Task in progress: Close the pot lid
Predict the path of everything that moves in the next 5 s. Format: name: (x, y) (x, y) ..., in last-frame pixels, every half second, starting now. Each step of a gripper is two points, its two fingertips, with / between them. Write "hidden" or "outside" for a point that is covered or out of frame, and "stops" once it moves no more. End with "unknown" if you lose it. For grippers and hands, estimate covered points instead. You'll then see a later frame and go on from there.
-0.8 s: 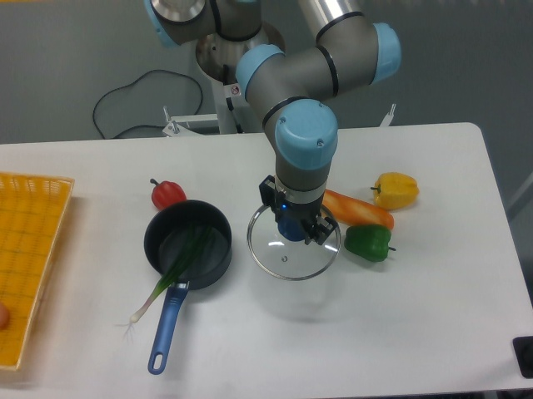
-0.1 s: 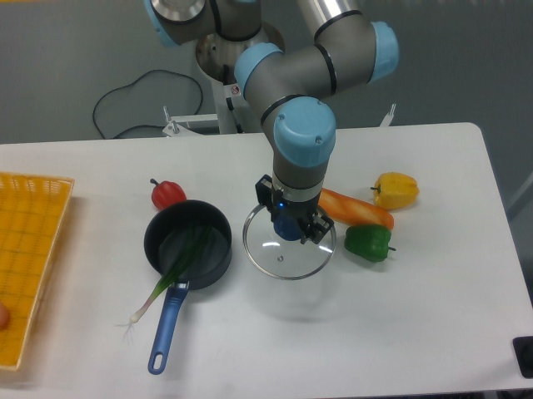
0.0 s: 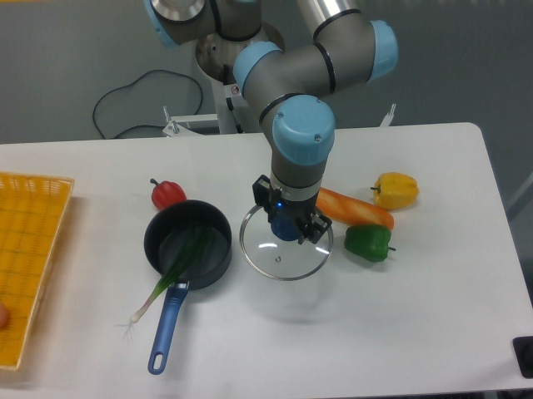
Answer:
glass pot lid with blue knob: (286, 241) (272, 234) (234, 234) (213, 237) (192, 241) (188, 242) (184, 243) (183, 243) (180, 241) stops
gripper: (297, 236)/(280, 223) (285, 229)/(268, 217) (248, 227)/(228, 217) (219, 232)/(198, 222) (205, 235)/(185, 225) (204, 237)/(183, 228) (198, 239)/(177, 229) (196, 238)/(175, 228) (194, 236)/(173, 227) stops

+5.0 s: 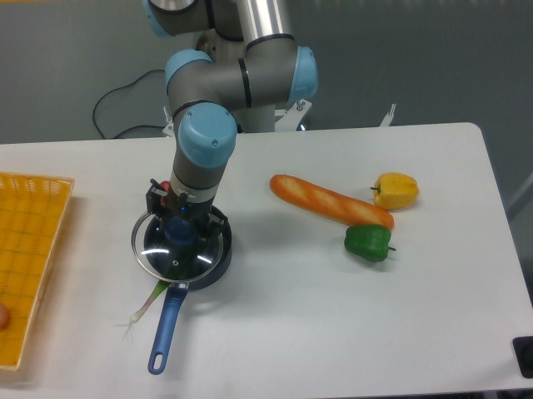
gripper: (191, 239)/(171, 230) (190, 236)/(170, 227) (190, 236)/(170, 227) (190, 236)/(170, 226) (191, 235)/(169, 225) (195, 237)/(165, 223) (202, 241)/(163, 223) (220, 247)/(176, 228) (249, 240)/(209, 216) (274, 227)/(238, 199) (316, 190)/(285, 158)

